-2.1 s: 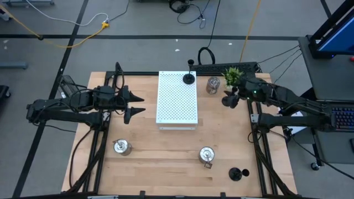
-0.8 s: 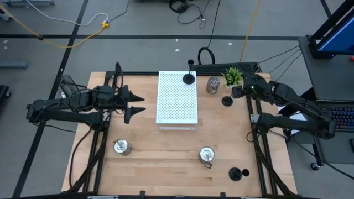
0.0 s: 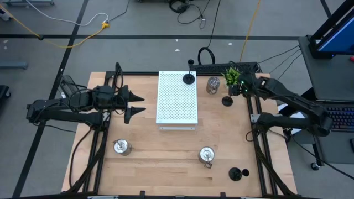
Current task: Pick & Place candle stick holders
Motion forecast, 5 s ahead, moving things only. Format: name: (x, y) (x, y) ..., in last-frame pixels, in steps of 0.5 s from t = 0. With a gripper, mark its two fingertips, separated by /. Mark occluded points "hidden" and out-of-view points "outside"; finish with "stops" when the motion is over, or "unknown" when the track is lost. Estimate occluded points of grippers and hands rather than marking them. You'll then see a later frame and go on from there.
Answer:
black candlestick holder: (230, 96) (230, 96) (230, 96) (229, 97) (229, 98) (225, 99) (216, 99) (200, 104) (197, 106) (196, 107) (195, 108)
robot's left gripper: (145, 100)/(146, 108) (145, 100)/(146, 108) (145, 100)/(146, 108) (145, 101)/(147, 107) (146, 97)/(147, 104) (158, 96)/(159, 103) (169, 92)/(170, 101) (185, 95)/(186, 105) (196, 100)/(197, 109) (200, 101)/(201, 110) (201, 104)/(201, 107)
robot's right gripper: (233, 90)/(242, 90) (232, 91)/(240, 91) (237, 92)/(238, 92) (237, 95)/(237, 95) (238, 95)/(238, 95) (232, 96)/(232, 96) (228, 91)/(228, 91) (211, 95)/(211, 95) (207, 97)/(207, 97) (206, 102)/(206, 102) (205, 101)/(206, 101)

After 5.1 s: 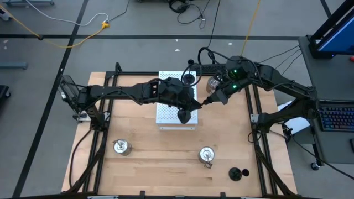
black candlestick holder: (195, 108) (192, 101) (188, 94) (187, 89) (188, 85) (190, 82) stops
robot's left gripper: (201, 105)/(201, 107) (200, 106)/(201, 106) (191, 102)/(191, 102) (190, 84)/(191, 84) (196, 77)/(196, 77) (192, 75)/(192, 75) (194, 76)/(194, 76) stops
robot's right gripper: (205, 101)/(205, 101) (205, 101)/(205, 100) (204, 97)/(205, 96) (209, 94)/(210, 91) (221, 99)/(221, 96) (226, 103)/(226, 100) stops

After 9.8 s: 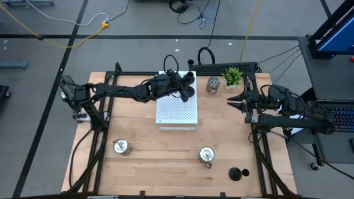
robot's left gripper: (191, 79)/(192, 80) (191, 80)/(192, 81) (190, 78)/(193, 83) (189, 77)/(193, 84) (180, 76)/(185, 85) (169, 86)/(174, 94) (159, 101)/(162, 109) (145, 105)/(146, 113) stops
robot's right gripper: (227, 102)/(227, 100) (227, 102)/(227, 100) (227, 102)/(227, 100) (227, 102)/(227, 100) (227, 102)/(227, 100) (226, 100)/(226, 98) (224, 104)/(223, 101) (219, 115)/(219, 112) (241, 151)/(242, 149) (251, 168)/(253, 166) (249, 174)/(250, 172)

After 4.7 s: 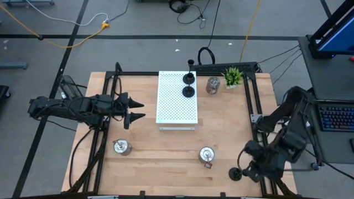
black candlestick holder: (238, 174) (238, 174) (238, 174) (238, 174) (238, 174) (239, 173) (241, 172) (246, 158) (234, 145) (218, 138) (202, 138)
robot's left gripper: (145, 106)/(146, 114) (145, 106)/(146, 114) (145, 106)/(146, 115) (145, 106)/(146, 115) (145, 106)/(146, 115) (145, 106)/(146, 114) (152, 106)/(151, 115) (167, 113)/(165, 123) (186, 117)/(185, 129) (202, 127)/(201, 139) (207, 130)/(206, 142)
robot's right gripper: (252, 173)/(254, 171) (247, 174)/(249, 172) (248, 172)/(250, 169) (248, 171)/(251, 167) (246, 170)/(250, 166) (244, 173)/(247, 170) (248, 170)/(248, 169) (252, 156)/(252, 156) (243, 140)/(243, 139) (223, 133)/(224, 133) (211, 133)/(211, 133)

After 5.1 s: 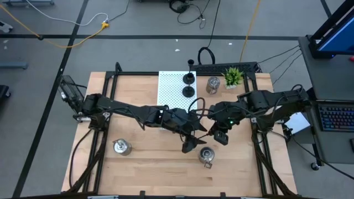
black candlestick holder: (199, 138) (198, 137) (196, 137) (195, 131) (194, 121) (192, 109) (191, 98) (188, 98) (188, 99) stops
robot's left gripper: (207, 131)/(206, 142) (206, 132)/(205, 142) (205, 138)/(205, 138) (201, 136)/(201, 136) (197, 118)/(198, 118) (204, 100)/(204, 101) (195, 93)/(196, 93) (192, 92)/(192, 93) stops
robot's right gripper: (210, 133)/(210, 132) (207, 132)/(207, 132) (207, 133)/(207, 132) (210, 134)/(210, 131) (218, 130)/(218, 128) (227, 128)/(227, 128) (229, 126)/(229, 126) (228, 128)/(228, 128) (227, 126)/(227, 126) stops

